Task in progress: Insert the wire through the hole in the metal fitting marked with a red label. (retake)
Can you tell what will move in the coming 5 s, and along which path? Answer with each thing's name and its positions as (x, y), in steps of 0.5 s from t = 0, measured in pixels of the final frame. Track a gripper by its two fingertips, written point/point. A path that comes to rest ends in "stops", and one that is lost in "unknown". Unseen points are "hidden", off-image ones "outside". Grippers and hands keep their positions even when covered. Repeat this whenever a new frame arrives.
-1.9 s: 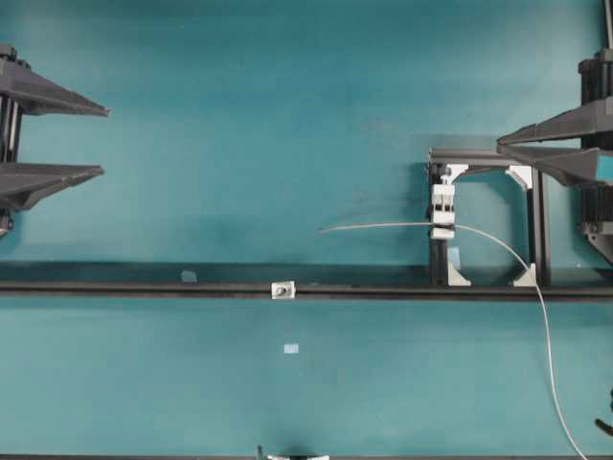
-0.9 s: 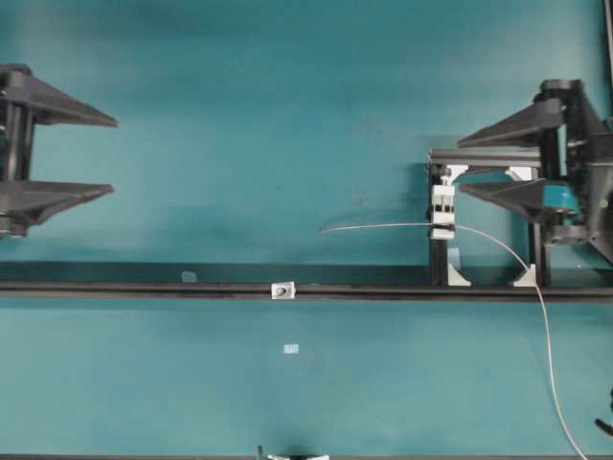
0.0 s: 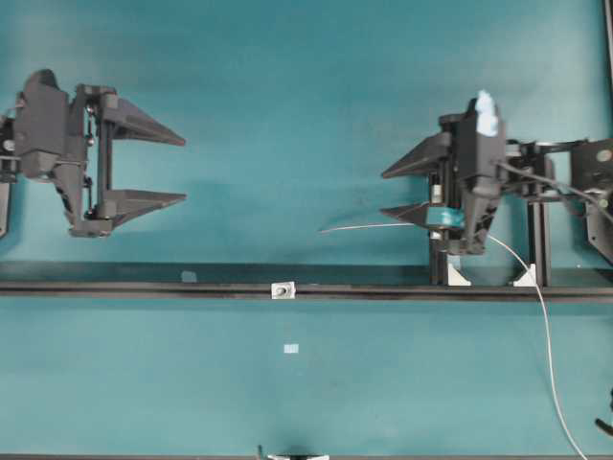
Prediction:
thin white wire: (516, 256) (516, 256) (516, 256) (516, 256) (515, 255) (515, 255) (514, 254) (507, 260) (499, 267) (493, 276) (484, 304)
robot's left gripper: (184, 141)/(184, 202) (205, 146)/(207, 204) (215, 145)/(218, 203) (215, 145)/(218, 202) (215, 145)/(218, 202) (215, 145)/(218, 202) (216, 143)/(218, 201) (218, 134)/(221, 194) (219, 137)/(221, 197) (225, 173)/(221, 234) (249, 210)/(243, 268)
robot's right gripper: (389, 216)/(393, 175) (368, 224)/(373, 185) (364, 233)/(368, 194) (358, 234)/(362, 195) (359, 222)/(361, 206) (360, 217)/(360, 215) (360, 212)/(360, 210) (372, 200)/(372, 199) (374, 200)/(374, 199) (382, 234)/(382, 232) (370, 277)/(370, 275)

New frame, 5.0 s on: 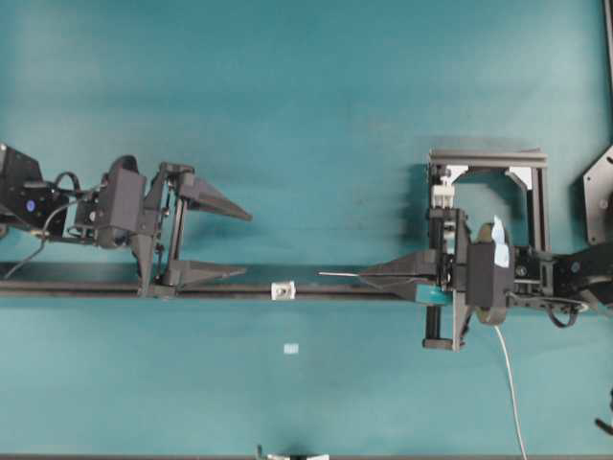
thin white wire: (484, 306) (479, 311) (478, 316) (478, 318) (477, 318) (475, 317) (460, 316) (449, 315) (433, 320) (416, 325) (406, 328)
robot's left gripper: (250, 213)/(243, 271) (265, 237)/(255, 294) (268, 244)/(258, 300) stops
robot's right gripper: (370, 280)/(370, 278) (359, 292)/(360, 290) (361, 301)/(361, 300) (361, 301)/(361, 300) (360, 302)/(360, 300) (359, 302)/(359, 300) (348, 298)/(348, 297) (341, 297)/(341, 295) (328, 292)/(328, 290) (313, 292)/(313, 290) (303, 293)/(303, 291)

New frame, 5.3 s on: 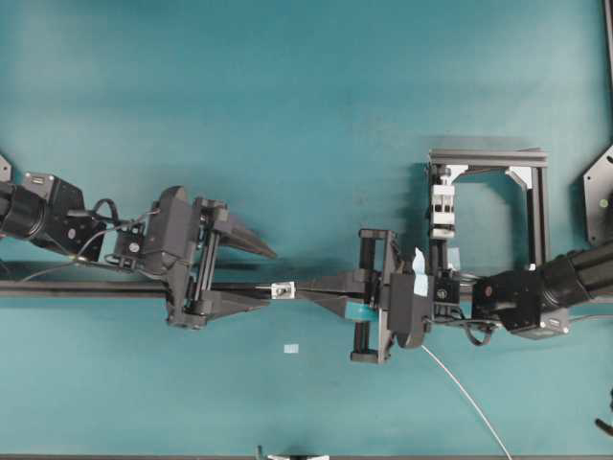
thin white wire: (405, 328) (405, 328) (405, 328) (405, 328) (405, 328) (399, 328) (381, 324) (362, 321) (347, 318) (345, 317) (348, 326)
robot's left gripper: (274, 252)/(267, 306) (275, 253)/(267, 307) (271, 278)/(270, 284) (268, 284)/(268, 285) (268, 285)/(268, 285) (268, 285)/(268, 285) (252, 287)/(252, 287) (189, 285)/(189, 285) (146, 272)/(146, 273) (144, 273)/(144, 274) (155, 243)/(140, 295)
robot's right gripper: (302, 293)/(303, 291) (302, 293)/(303, 292) (303, 293)/(303, 291) (303, 293)/(303, 291) (303, 296)/(303, 294) (299, 322)/(305, 265) stops

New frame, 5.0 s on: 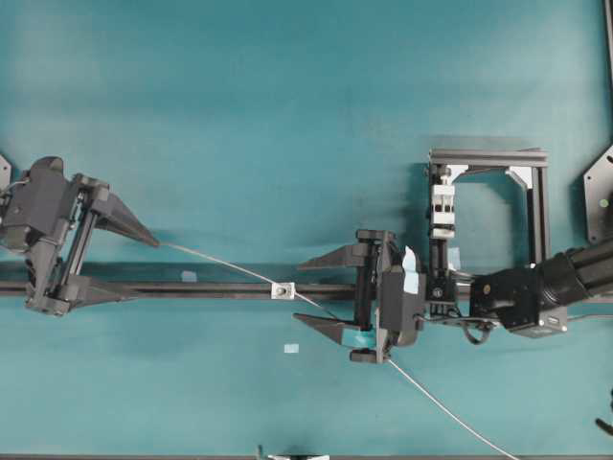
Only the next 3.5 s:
robot's left gripper: (155, 243)/(140, 295) (162, 233)/(150, 285) (168, 217)/(157, 271) (169, 202)/(160, 256) (173, 197)/(164, 252) stops
robot's right gripper: (301, 324)/(306, 268) (304, 322)/(309, 265) (321, 306)/(326, 247) (335, 278)/(343, 219) (337, 272)/(345, 213) (336, 272)/(344, 214) (333, 269)/(343, 212) unknown

